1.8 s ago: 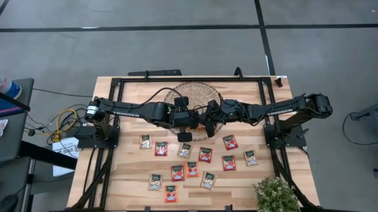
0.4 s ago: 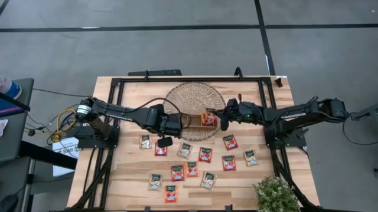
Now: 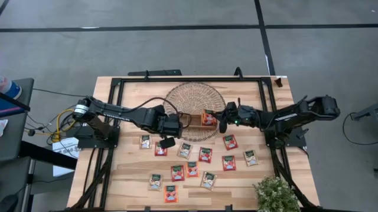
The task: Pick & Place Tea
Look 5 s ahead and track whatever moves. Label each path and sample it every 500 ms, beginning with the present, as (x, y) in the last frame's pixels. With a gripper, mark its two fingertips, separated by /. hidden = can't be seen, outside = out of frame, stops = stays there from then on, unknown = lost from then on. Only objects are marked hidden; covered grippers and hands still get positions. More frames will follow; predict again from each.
robot's left gripper: (168, 126)/(169, 128) (169, 128)/(170, 130) (169, 128)/(170, 130) (169, 128)/(170, 130) (169, 128)/(170, 131) (168, 138)/(169, 140) (164, 142)/(165, 144) (149, 139)/(149, 141) (144, 147)/(144, 149) stops
robot's right gripper: (211, 114)/(211, 114) (209, 115)/(209, 115) (209, 116)/(209, 116) (208, 117)/(209, 115) (211, 116)/(212, 113) (224, 144)/(223, 140) (214, 157)/(213, 152) (198, 166)/(197, 161) (194, 171)/(193, 167) (195, 168)/(195, 164) (193, 165)/(193, 161)

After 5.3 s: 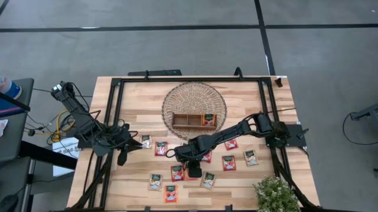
robot's right gripper: (193, 168)/(193, 164) (194, 167)/(194, 164) (195, 161)/(195, 157) (194, 159)/(194, 155) (193, 160)/(192, 156) (196, 161)/(196, 157) (195, 160)/(195, 159) (195, 160)/(195, 160) (194, 133)/(194, 133) (202, 121)/(202, 121) (215, 112)/(215, 112)

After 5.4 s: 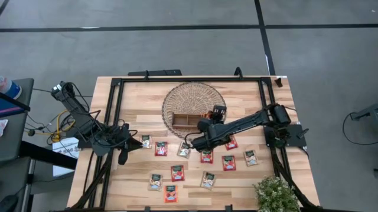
robot's right gripper: (214, 112)/(214, 112) (213, 112)/(213, 112) (213, 115)/(213, 115) (212, 113)/(212, 113) (210, 114)/(210, 114) (210, 117)/(210, 117) (210, 119)/(210, 119) (210, 120)/(210, 119) (210, 119)/(210, 116) (215, 122)/(216, 119) (231, 139)/(232, 137)

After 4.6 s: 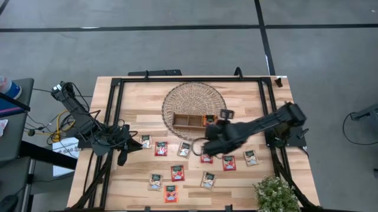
robot's left gripper: (143, 147)/(143, 149) (143, 147)/(143, 149) (146, 152)/(146, 154) (155, 171)/(156, 173) (167, 193)/(168, 195) (177, 191)/(177, 193) (175, 194)/(175, 196) (174, 191)/(175, 193) (171, 186)/(172, 188) stops
robot's right gripper: (218, 126)/(219, 123) (231, 145)/(231, 142) (236, 148)/(237, 146) (242, 128)/(243, 126) (247, 123)/(248, 121) (257, 128)/(257, 126) (250, 137)/(250, 135) (243, 126)/(243, 124) (242, 128)/(242, 126) (238, 135)/(237, 133) (245, 131)/(244, 129)

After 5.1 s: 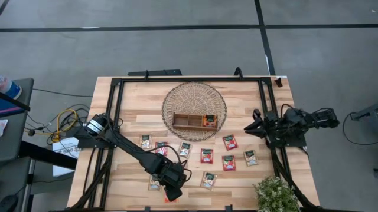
orange tea bag: (171, 194) (171, 194) (171, 194) (171, 193) (170, 192) (171, 190) (171, 189) (172, 188) hidden (205, 125) (204, 125)
robot's left gripper: (170, 185)/(173, 189) (171, 183)/(174, 190) (168, 183)/(171, 190) (169, 185)/(171, 192) (170, 184)/(170, 186) (170, 185)/(170, 185) (169, 188)/(169, 188) (175, 178)/(175, 178) (188, 150)/(188, 150) (193, 132)/(193, 132) (193, 131)/(193, 131)
robot's right gripper: (245, 132)/(244, 130) (244, 132)/(243, 130) (243, 131)/(242, 129) (243, 131)/(242, 129) (242, 130)/(242, 128) (242, 129)/(241, 127) (242, 129)/(241, 127) (243, 132)/(242, 130) (238, 136)/(237, 134) (221, 131)/(221, 129) (208, 133)/(207, 127)

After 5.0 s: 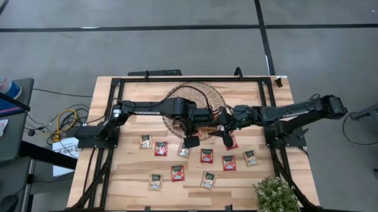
orange tea bag: (204, 125) (204, 125) (206, 125) (206, 124) (206, 124) (206, 124) (206, 123) (203, 122) (210, 110) (212, 111) (210, 117)
robot's left gripper: (193, 131)/(193, 131) (194, 131)/(194, 131) (198, 131)/(198, 131) (199, 131)/(199, 131) (199, 131)/(199, 131) (198, 130)/(198, 130) (193, 119)/(194, 126) (183, 107)/(185, 114) (187, 115)/(188, 123) (178, 125)/(179, 131) (173, 125)/(173, 131)
robot's right gripper: (208, 133)/(207, 127) (202, 131)/(201, 124) (201, 130)/(201, 124) (201, 129)/(201, 125) (201, 131)/(201, 131) (201, 131)/(201, 131) (202, 130)/(202, 130) (203, 121)/(203, 121) (212, 104)/(212, 104) (213, 109)/(213, 109) (211, 113)/(211, 113)

